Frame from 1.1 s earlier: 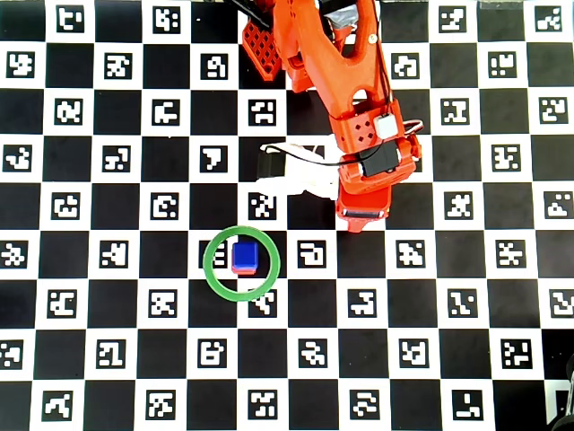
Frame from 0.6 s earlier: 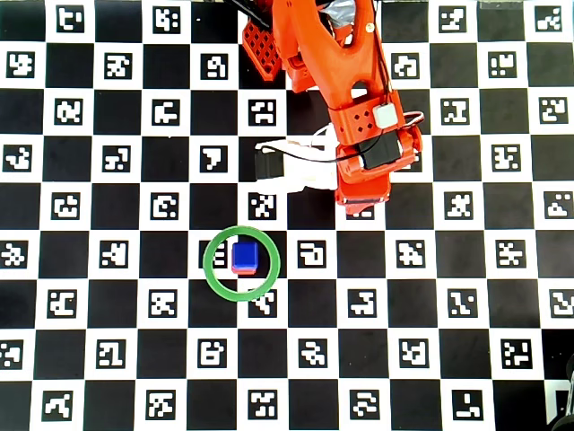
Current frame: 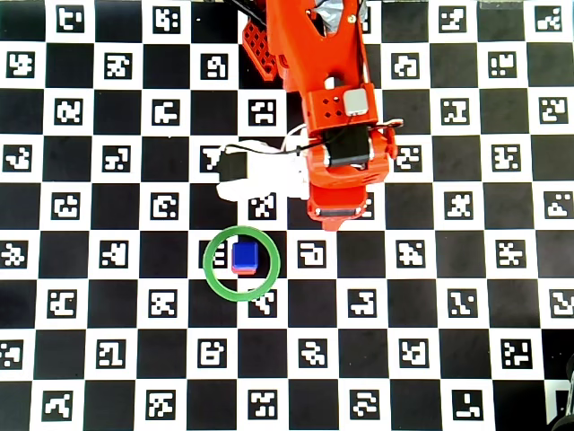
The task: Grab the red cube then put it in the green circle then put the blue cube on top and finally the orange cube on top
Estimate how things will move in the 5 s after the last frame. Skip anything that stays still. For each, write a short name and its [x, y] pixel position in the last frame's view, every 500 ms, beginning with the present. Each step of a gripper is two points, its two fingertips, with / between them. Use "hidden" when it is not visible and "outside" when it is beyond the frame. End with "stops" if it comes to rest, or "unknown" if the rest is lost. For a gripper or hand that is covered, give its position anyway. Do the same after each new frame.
red robot gripper: [331, 224]/[328, 201] [308, 230]/[307, 206] [269, 251]/[271, 227] [256, 266]/[257, 241] [248, 273]/[250, 249] [243, 277]/[245, 252] [246, 274]/[247, 248] [248, 270]/[249, 244] [248, 271]/[249, 244] [248, 304]/[249, 244] [248, 313]/[249, 244]

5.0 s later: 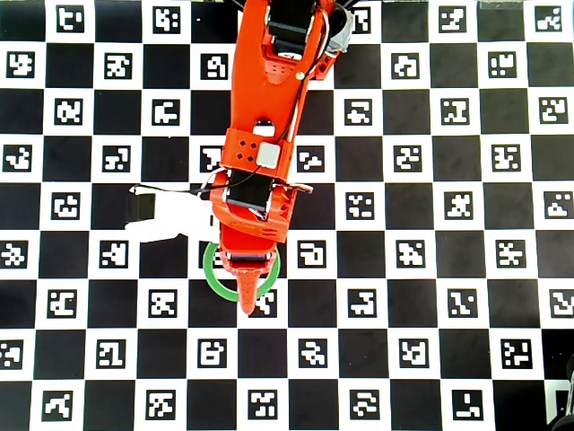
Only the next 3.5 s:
red robot gripper: [248, 313]/[249, 244] [252, 303]/[253, 234] [261, 277]/[261, 214] [281, 192]/[277, 159] [282, 147]/[275, 138] [285, 152]/[279, 147] [295, 161]/[292, 156] [300, 162]/[297, 157]

